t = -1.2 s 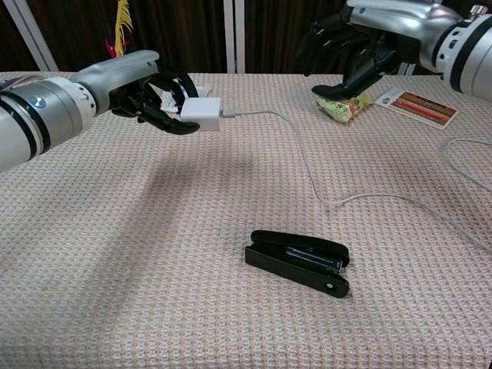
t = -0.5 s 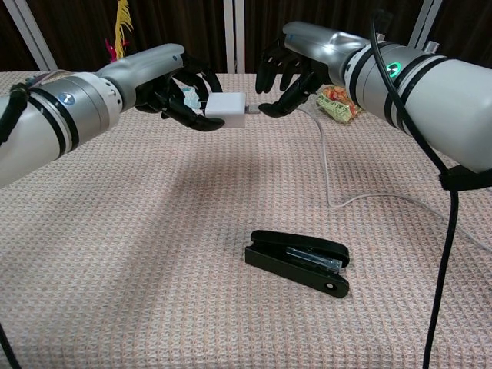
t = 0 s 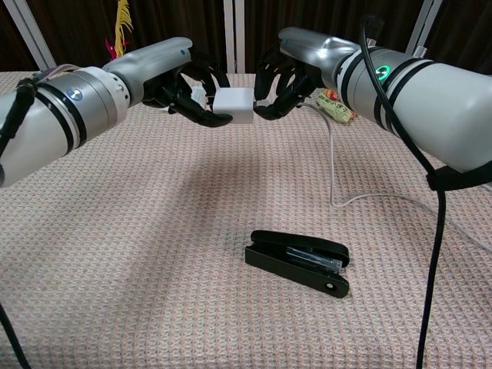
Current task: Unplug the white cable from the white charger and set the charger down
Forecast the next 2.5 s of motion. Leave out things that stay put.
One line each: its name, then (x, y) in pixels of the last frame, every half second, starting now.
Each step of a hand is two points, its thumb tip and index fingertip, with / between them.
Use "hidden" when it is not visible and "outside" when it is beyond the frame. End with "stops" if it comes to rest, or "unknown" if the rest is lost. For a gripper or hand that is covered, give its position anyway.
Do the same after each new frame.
white charger: (233, 105) (235, 106) (223, 107) (188, 131) (169, 143) (168, 140)
left robot hand: (231, 118)/(228, 88) (233, 119)/(230, 89) (221, 120)/(218, 90) (184, 144)/(186, 115) (130, 130)/(139, 96) outside
right robot hand: (254, 109)/(258, 98) (256, 110)/(260, 101) (271, 108)/(274, 100) (298, 111)/(302, 103) (316, 110)/(317, 83) outside

